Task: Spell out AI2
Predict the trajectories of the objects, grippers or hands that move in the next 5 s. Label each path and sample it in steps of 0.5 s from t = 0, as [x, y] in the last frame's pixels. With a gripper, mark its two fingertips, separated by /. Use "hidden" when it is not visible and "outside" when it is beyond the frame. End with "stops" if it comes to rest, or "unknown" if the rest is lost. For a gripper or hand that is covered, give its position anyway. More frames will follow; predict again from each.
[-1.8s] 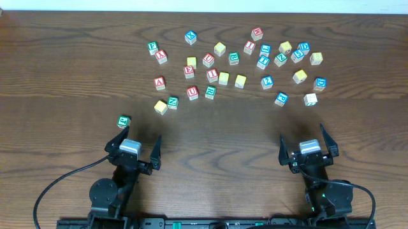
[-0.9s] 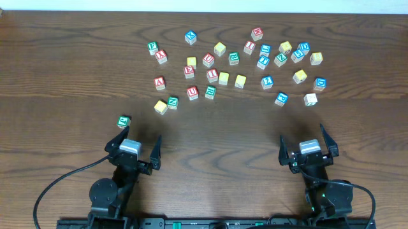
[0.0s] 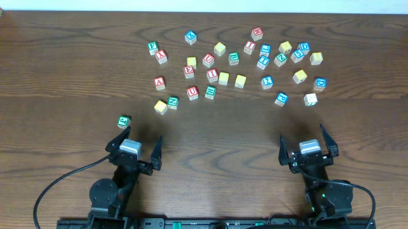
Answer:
robot's left gripper: [131, 127]/[160, 136] [116, 97]/[150, 101] [131, 76]/[163, 75] [130, 87]/[160, 80] [131, 81]/[160, 71] [137, 87]/[164, 78] [142, 85]/[169, 78] [145, 85]/[170, 80] [145, 85]/[169, 81] [144, 84]/[168, 79] [145, 87]/[168, 83]

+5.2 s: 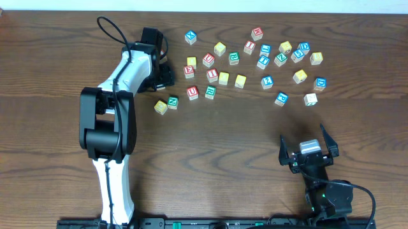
robot's left gripper: [147, 87]/[167, 83] [148, 84]/[164, 80] [153, 85]/[165, 82] [155, 85]/[162, 83] [155, 85]/[162, 83] [155, 85]/[162, 84] [150, 71]/[158, 70] [150, 84]/[159, 84] [167, 130]/[175, 130] [175, 126]/[182, 125] [179, 120]/[187, 119]

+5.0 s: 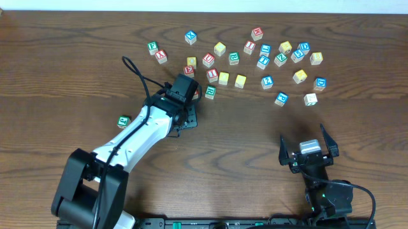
robot's left gripper: [179, 120]/[187, 119] [186, 125]/[193, 125] [186, 125]/[193, 124] [184, 126]/[194, 125] [182, 128]/[194, 128] [186, 116]/[200, 117] [192, 92]/[209, 93] [197, 65]/[214, 63] [203, 63]/[218, 58] [204, 71]/[218, 67] [204, 72]/[218, 67]

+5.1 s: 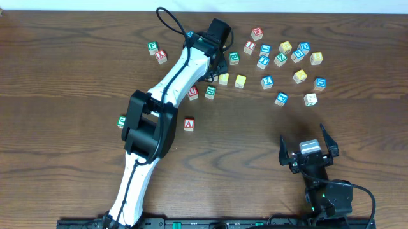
robot's left gripper: [204, 72]/[218, 68] [204, 75]/[218, 71] [203, 78]/[217, 74] [206, 77]/[214, 75] [204, 78]/[212, 77] [201, 78]/[209, 78] [201, 78]/[208, 78] [199, 55]/[208, 54] [186, 80]/[194, 81] [201, 99]/[209, 101] [205, 113]/[212, 114]

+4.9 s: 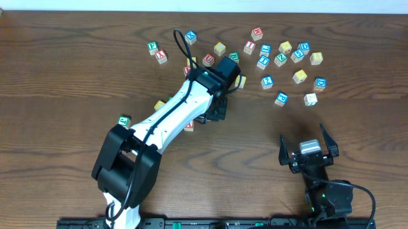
robot's left gripper: [203, 113]/[210, 114] [204, 120]/[211, 120] [204, 122]/[211, 121] [199, 127]/[206, 126] [202, 127]/[208, 126] [199, 126]/[206, 125] [198, 126]/[206, 125] [196, 127]/[206, 127] [196, 127]/[207, 126] [196, 127]/[207, 126] [197, 120]/[209, 118]

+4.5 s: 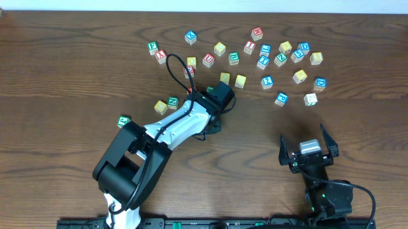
robot's left gripper: [196, 127]/[207, 126] [197, 120]/[209, 118] [171, 111]/[190, 108] [132, 109]/[155, 106] [122, 107]/[145, 105] [115, 108]/[142, 104] stops
robot's right gripper: [283, 135]/[318, 126] [283, 135]/[318, 126] [283, 135]/[318, 126] [283, 135]/[318, 125] [282, 134]/[317, 126] [288, 91]/[326, 83] [267, 69]/[299, 65] [268, 83]/[299, 80] [257, 75]/[288, 70] [259, 80]/[287, 78] [261, 82]/[282, 80]

